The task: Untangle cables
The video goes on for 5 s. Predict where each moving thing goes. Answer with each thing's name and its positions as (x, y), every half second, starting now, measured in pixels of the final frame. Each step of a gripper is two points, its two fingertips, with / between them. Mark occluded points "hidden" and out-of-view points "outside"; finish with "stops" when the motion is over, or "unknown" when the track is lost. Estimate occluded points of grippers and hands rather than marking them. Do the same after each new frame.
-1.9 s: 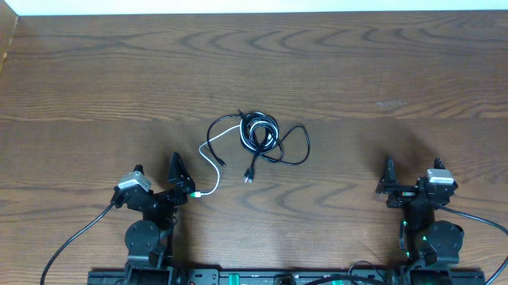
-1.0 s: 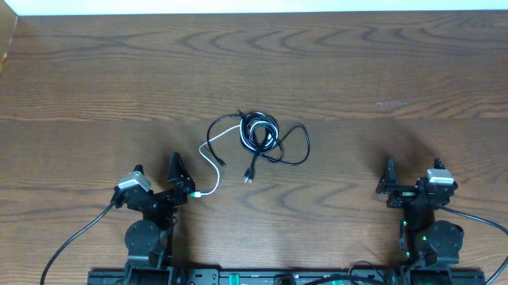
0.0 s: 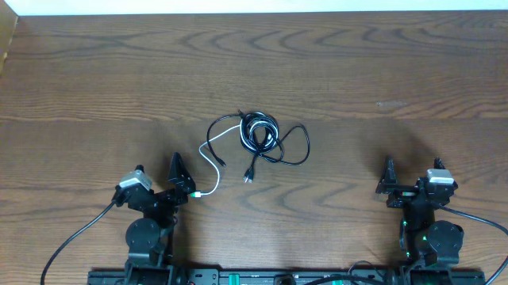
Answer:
robot's left gripper: (142, 168)/(177, 157) (142, 166)/(179, 152) (143, 169)/(181, 154) (153, 175)/(193, 165) (153, 172)/(196, 166) (153, 167)/(196, 161) (185, 139)/(217, 140) (221, 132)/(238, 132) (241, 131)/(244, 131) (240, 127)/(248, 127) (241, 133)/(248, 133)
robot's right gripper: (389, 157)/(434, 160) (389, 157)/(434, 160) (389, 156)/(434, 159) (374, 156)/(416, 157) (372, 141)/(413, 141) (364, 131)/(404, 130) (307, 141)/(342, 122) (298, 129)/(334, 118) stops

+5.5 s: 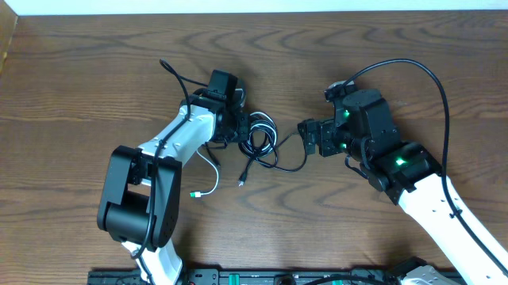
black cable: (257, 144) (265, 140) (273, 137) (280, 133) (283, 130) (268, 136) (270, 142) (293, 140) stops
white cable: (239, 146) (246, 137) (253, 128) (259, 121) (262, 120) (244, 133) (248, 139) (276, 132) (269, 135) stops
robot's left gripper: (243, 135)/(245, 135) (253, 111)/(254, 111) (270, 117)/(271, 117) (275, 113)/(276, 113) (276, 113)/(277, 113) (260, 118)/(261, 118) (266, 116)/(267, 117) (289, 117)/(290, 117) (290, 117)/(290, 117) (290, 117)/(290, 117) (280, 111)/(281, 111)
robot's right gripper: (299, 126)/(337, 118) (287, 127)/(320, 114) (280, 113)/(299, 106) (276, 122)/(291, 115) (291, 113)/(291, 113) (337, 101)/(337, 101) (322, 94)/(338, 94) (290, 115)/(297, 112) (289, 112)/(289, 112) (296, 104)/(297, 104) (294, 110)/(305, 96)

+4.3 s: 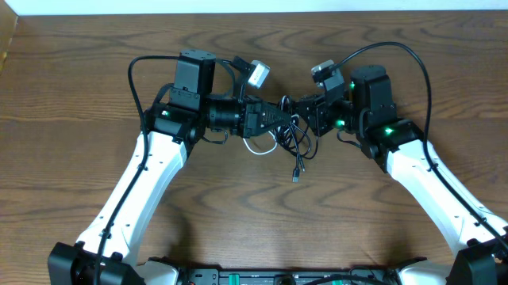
black cable: (294, 135) (292, 138) (291, 130) (294, 129) (297, 129) (302, 128) (312, 121) (290, 119) (212, 138) stops
white cable: (275, 131) (271, 134) (273, 126) (277, 126) (281, 126) (287, 123) (299, 119) (288, 115) (232, 123) (228, 124) (227, 124)
robot's left gripper: (290, 117)/(290, 117) (290, 117)/(290, 117) (280, 107)/(280, 107) (284, 103)/(284, 104) (284, 104)/(284, 105) (299, 108)/(299, 108) (298, 103)/(298, 103) (245, 115)/(247, 115) (194, 127)/(195, 127) (177, 135)/(194, 132) (153, 140)/(163, 135)
robot's right gripper: (294, 105)/(298, 103) (290, 111)/(300, 100) (311, 102)/(320, 86) (311, 104)/(313, 96) (310, 105)/(313, 91) (312, 99)/(312, 97) (324, 85)/(324, 85) (370, 62)/(370, 62) (406, 48)/(406, 48) (332, 83)/(338, 83) (303, 106)/(303, 106)

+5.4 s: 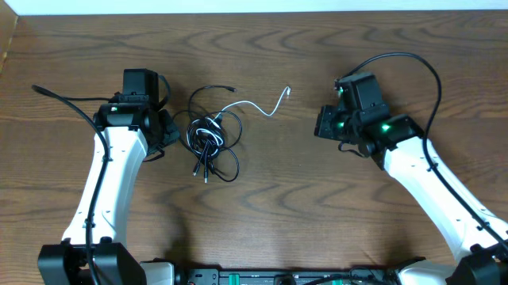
black cable: (210, 137) (210, 137) (210, 137) (210, 137) (226, 131) (256, 121) (259, 122) (259, 122) (256, 124) (251, 128) (248, 142)
white cable: (227, 124) (227, 124) (227, 124) (227, 124) (241, 120) (267, 111) (269, 112) (269, 112) (263, 114) (254, 116) (237, 123)
robot's left gripper: (154, 142)/(164, 137) (155, 142)/(163, 138) (155, 142)/(163, 138) (155, 142)/(163, 138) (170, 141)/(178, 137) (209, 137)/(230, 130) (236, 128)/(254, 123) (242, 130)/(249, 128) (244, 131)/(245, 130) (217, 134)/(219, 134) (214, 147)/(215, 146)
robot's right gripper: (320, 121)/(320, 121) (323, 110)/(323, 110) (247, 129)/(268, 121) (221, 160)/(233, 153) (268, 143)/(268, 143) (289, 137)/(289, 137) (291, 140)/(291, 140) (292, 141)/(292, 141) (293, 142)/(293, 142) (329, 132)/(329, 132) (340, 112)/(347, 115)

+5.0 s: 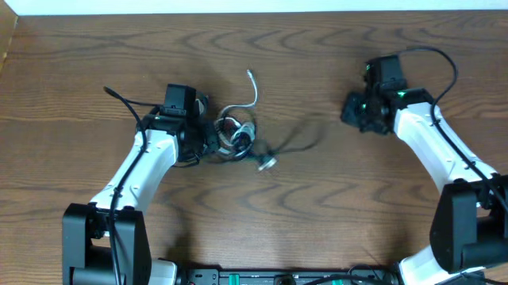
black cable: (248, 142) (261, 151) (260, 153) (260, 153) (260, 152) (263, 145) (266, 139) (272, 145) (249, 160) stops
white cable: (237, 123) (243, 131) (242, 131) (242, 131) (243, 130) (248, 126) (253, 121) (260, 127) (247, 142) stops
robot's left gripper: (214, 147)/(215, 146) (233, 155)/(234, 155) (232, 155)/(233, 154) (232, 155)/(233, 154) (232, 155)/(233, 154) (231, 155)/(233, 154) (228, 150)/(230, 150) (228, 168)/(229, 168) (213, 168)/(214, 167) stops
robot's right gripper: (340, 112)/(347, 115) (265, 117)/(284, 112) (244, 152)/(263, 140) (256, 148)/(266, 141) (250, 151)/(262, 143) (256, 150)/(256, 149) (266, 129)/(266, 129) (277, 141)/(277, 141) (282, 124)/(296, 124) (245, 153)/(258, 145) (241, 154)/(248, 149)

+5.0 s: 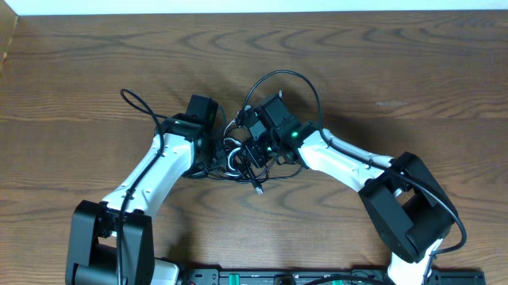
black cable: (249, 160) (247, 161) (251, 153) (261, 145) (262, 150) (258, 158) (275, 155) (280, 155) (282, 152) (284, 140) (286, 128)
white cable: (247, 142) (245, 142) (249, 135) (254, 128) (250, 132) (250, 138) (266, 133) (270, 132) (272, 131) (274, 128) (275, 127)
robot's left gripper: (213, 166)/(215, 166) (213, 166)/(215, 166) (206, 174)/(207, 174) (205, 174)/(207, 173) (200, 177)/(201, 176) (224, 156)/(225, 155) (239, 150)/(241, 150) (254, 143)/(255, 143) (255, 144)/(256, 144) (237, 153)/(238, 153) (220, 159)/(232, 158)
robot's right gripper: (241, 154)/(248, 149) (246, 155)/(246, 155) (279, 139)/(279, 139) (325, 114)/(325, 114) (405, 101)/(405, 101) (372, 93)/(379, 96) (293, 133)/(307, 130) (275, 151)/(289, 149) (281, 150)/(281, 150) (307, 114)/(307, 114) (363, 99)/(363, 99)

